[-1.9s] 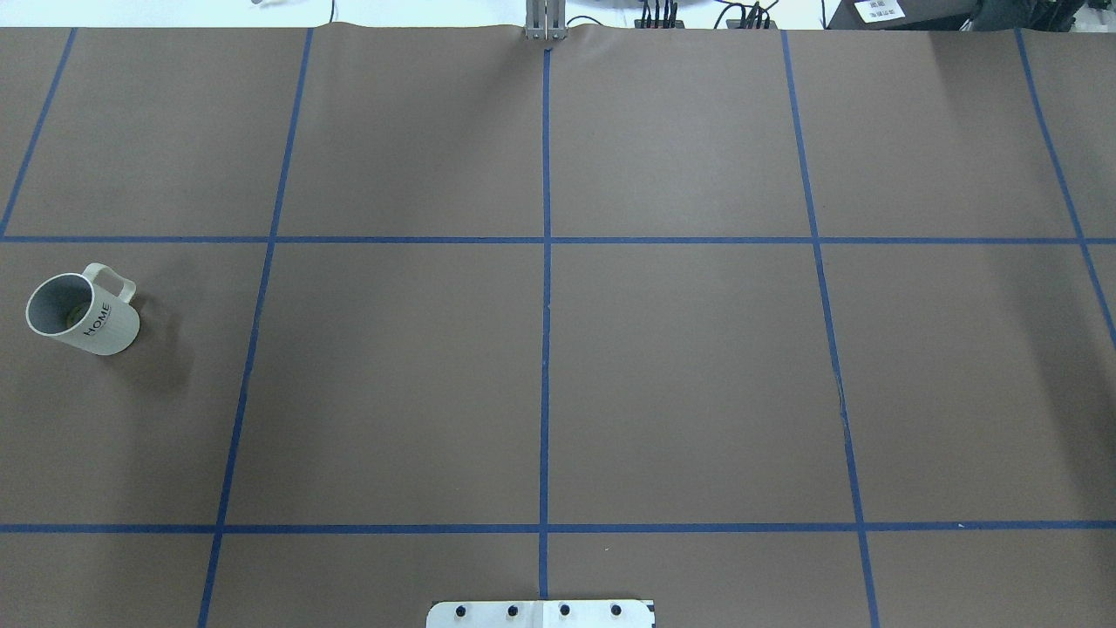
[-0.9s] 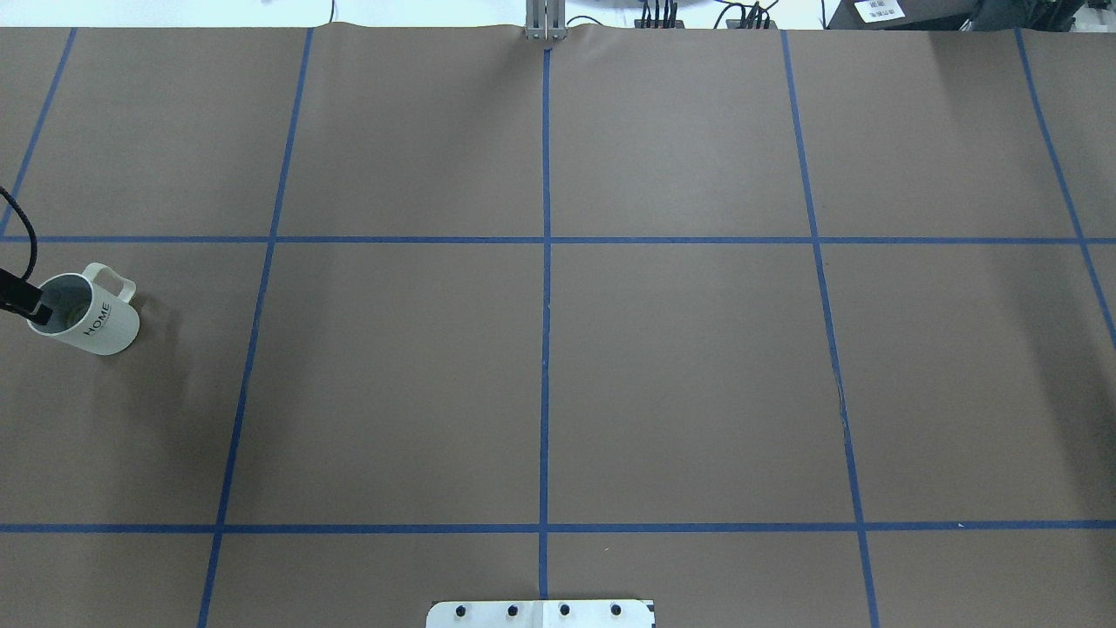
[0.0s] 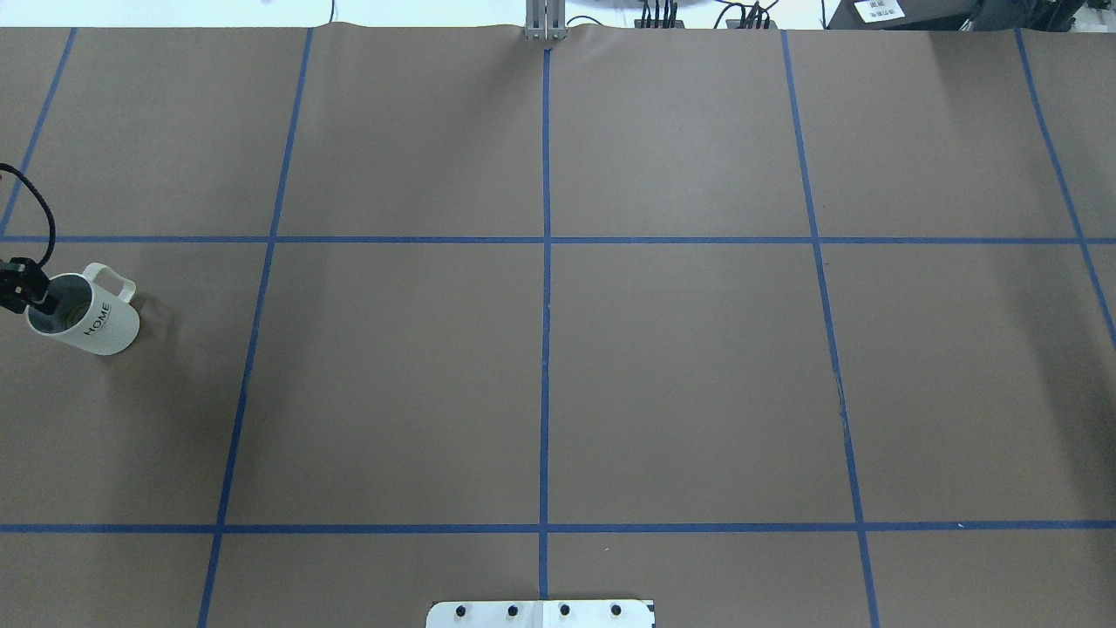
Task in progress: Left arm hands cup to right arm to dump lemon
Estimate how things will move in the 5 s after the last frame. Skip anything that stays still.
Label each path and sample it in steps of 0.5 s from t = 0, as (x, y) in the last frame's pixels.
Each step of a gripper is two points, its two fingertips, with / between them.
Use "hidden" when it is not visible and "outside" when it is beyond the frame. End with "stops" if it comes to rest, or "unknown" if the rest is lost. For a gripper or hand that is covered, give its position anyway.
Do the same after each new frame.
white mug: (84, 312) (88, 308) (178, 251) (329, 232) (445, 218) (509, 206) (521, 220) (548, 249) (574, 275) (589, 286) (594, 292)
yellow-green lemon: (78, 318) (82, 314) (173, 258) (325, 239) (445, 223) (509, 210) (522, 223) (549, 253) (575, 279) (589, 290) (594, 295)
robot's left gripper: (22, 305)/(57, 306) (42, 305)/(44, 305) (107, 251)/(109, 251) (286, 234)/(289, 233) (437, 218)/(439, 217) (477, 207)/(480, 205) (489, 219)/(491, 217) (519, 251)/(521, 249) (547, 281)/(549, 279) (560, 291)/(562, 289) (567, 299)/(569, 297)
robot's right gripper: outside outside (1097, 251)/outside (952, 232)/(998, 221) (821, 230)/(875, 212) (665, 301)/(728, 281) (598, 329)/(671, 310) (567, 322)/(644, 304) (560, 319)/(639, 302) stops

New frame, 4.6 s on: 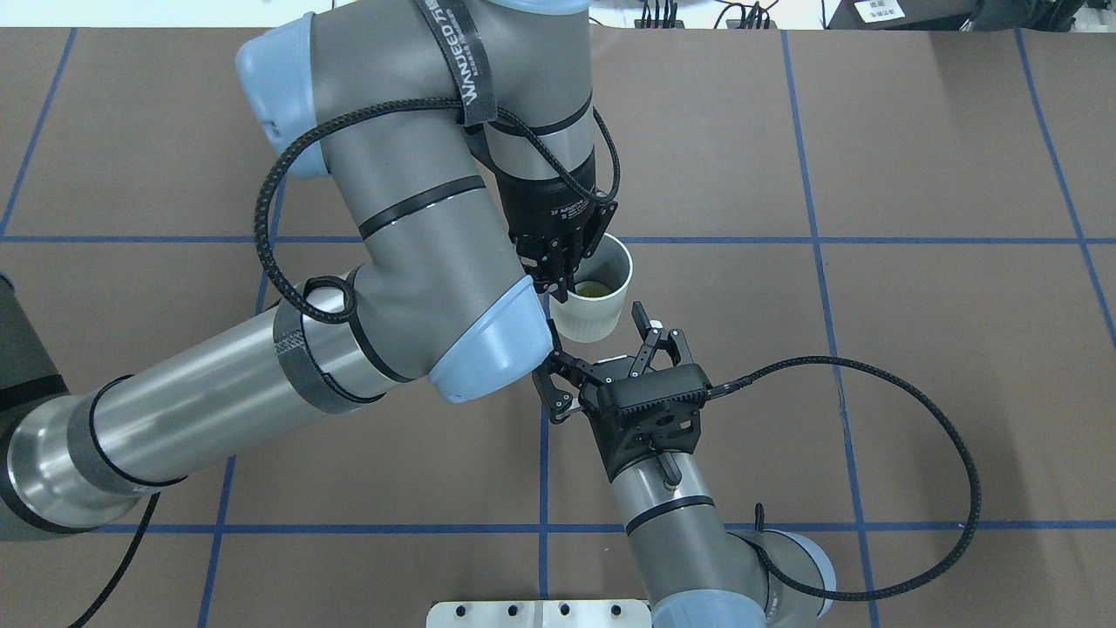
white mug: (591, 288) (595, 293) (598, 297) (601, 301) (603, 303) (605, 308) (607, 309) (610, 309) (639, 303) (779, 278) (973, 282)
yellow-green lemon: (591, 291) (595, 296) (598, 301) (601, 304) (603, 307) (606, 315) (607, 316) (611, 319) (640, 315) (701, 300) hidden
robot's left gripper: (562, 293)/(564, 291) (567, 299)/(569, 298) (566, 304)/(568, 302) (569, 307)/(572, 306) (572, 310)/(574, 308) (574, 317)/(576, 315) (575, 319)/(577, 317) (571, 322)/(585, 312) (536, 302)/(604, 250) (516, 291)/(596, 228) (513, 294)/(592, 232)
robot's right gripper: (554, 317)/(632, 300) (554, 317)/(633, 301) (554, 317)/(633, 301) (555, 317)/(633, 300) (556, 317)/(634, 301) (557, 316)/(635, 299) (559, 313)/(634, 298) (565, 313)/(634, 298) (588, 315)/(656, 300) (719, 282)/(782, 271) (932, 279)/(991, 270)

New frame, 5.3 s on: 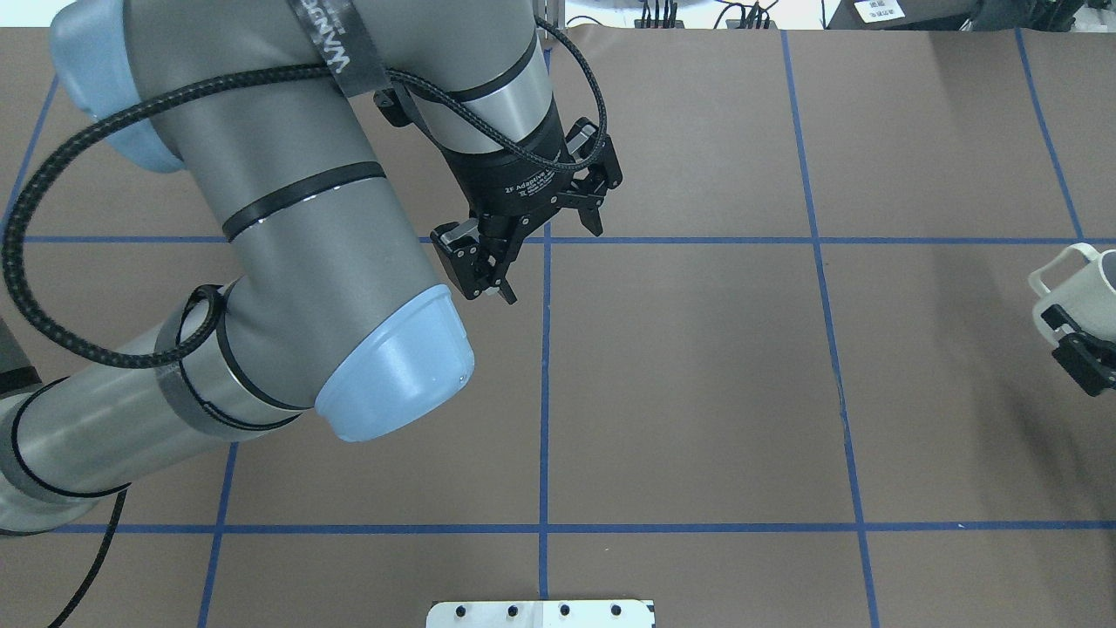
robot's left gripper: (512, 291)/(590, 231) (512, 291)/(590, 230) (511, 289)/(589, 228) (509, 287)/(587, 227) (505, 290)/(582, 230) (504, 293)/(581, 233) (505, 298)/(583, 238) (520, 320)/(596, 260) (526, 329)/(601, 269) (531, 333)/(606, 272) (536, 334)/(611, 272)
robot's right gripper: (1049, 299)/(1097, 290) outside outside outside outside outside outside outside outside outside outside

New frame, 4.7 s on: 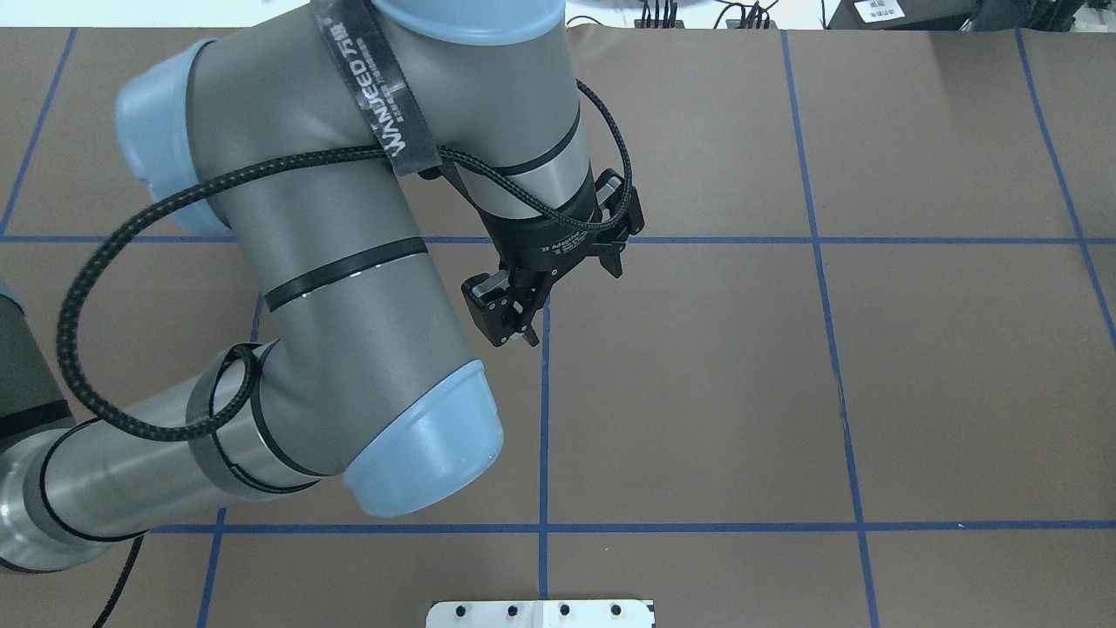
white mug: hidden hidden hidden hidden hidden hidden hidden hidden (1113, 127) (1020, 100) (864, 92)
robot's left gripper: (534, 333)/(609, 272) (536, 334)/(611, 271) (536, 335)/(610, 272) (538, 334)/(613, 271) (540, 332)/(615, 270) (538, 328)/(612, 266) (532, 320)/(606, 258) (534, 323)/(608, 262) (532, 313)/(607, 252) (513, 269)/(587, 214) (504, 202)/(573, 148)
robot's right gripper: outside outside outside outside outside outside outside outside outside (1029, 72)/(1036, 120) (813, 86)/(864, 106)

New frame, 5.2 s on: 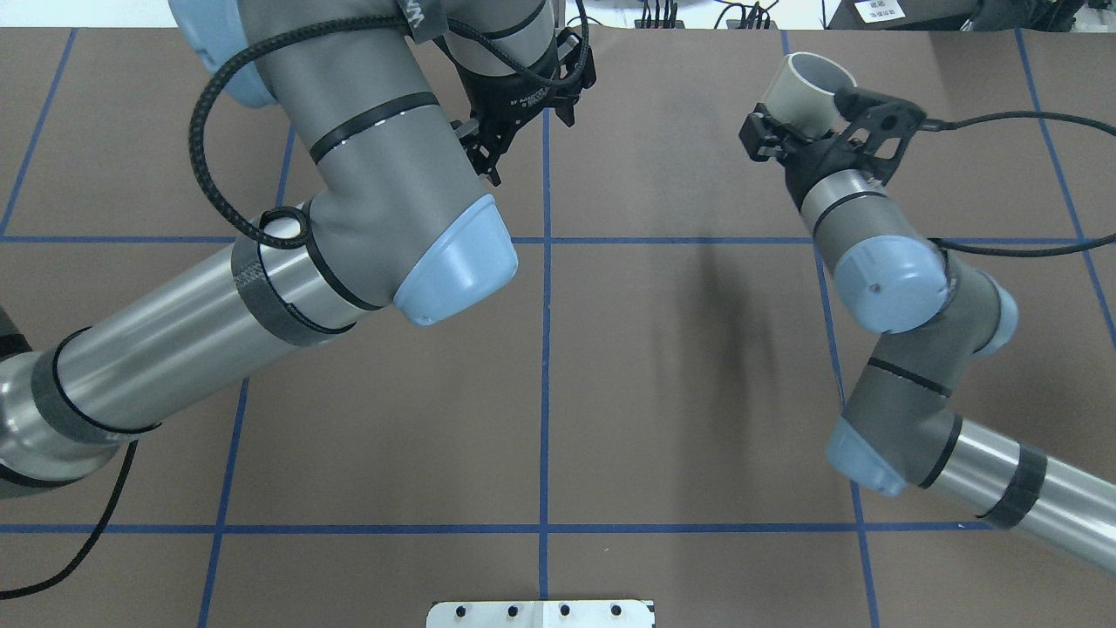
white mug: (807, 98) (686, 177) (625, 225) (611, 224) (612, 213) (617, 209) (622, 209) (624, 209) (625, 208) (632, 212) (611, 208)
robot's left gripper: (494, 174)/(562, 120) (473, 136)/(542, 86) (512, 164)/(582, 115) (548, 203)/(610, 162) (552, 205)/(598, 175) (561, 221)/(606, 193) (567, 227)/(608, 202) (568, 228)/(606, 205) (585, 223)/(595, 217) (592, 221)/(596, 219) (598, 216)/(602, 213)
robot's right gripper: (760, 107)/(816, 120) (640, 184)/(706, 186) (589, 231)/(657, 231) (572, 227)/(641, 228) (572, 213)/(643, 215) (576, 206)/(647, 209) (580, 205)/(650, 208) (580, 202)/(651, 205) (580, 201)/(652, 204) (584, 216)/(660, 218) (584, 258)/(657, 256)

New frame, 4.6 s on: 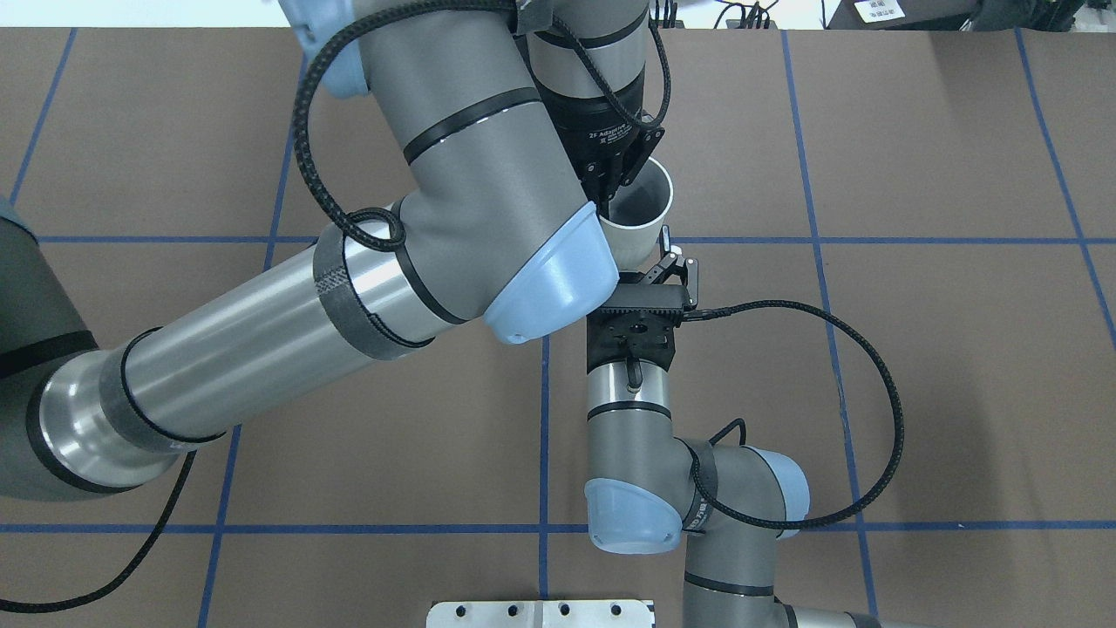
white mug: (633, 213) (607, 207) (533, 213) (336, 245) (174, 241) (115, 276) (99, 307) (98, 319) stops
robot's left gripper: (593, 220)/(597, 218) (598, 213)/(602, 210) (494, 226)/(498, 225) (293, 245)/(297, 245) (94, 227)/(98, 227) (41, 270)/(44, 270) (58, 298)/(64, 299) (57, 299)/(86, 305) outside/(53, 260) outside outside
robot's right gripper: (583, 223)/(661, 225) (587, 265)/(660, 263) (659, 254)/(728, 246) (819, 199)/(889, 183) (1051, 201)/outside outside outside outside outside outside outside

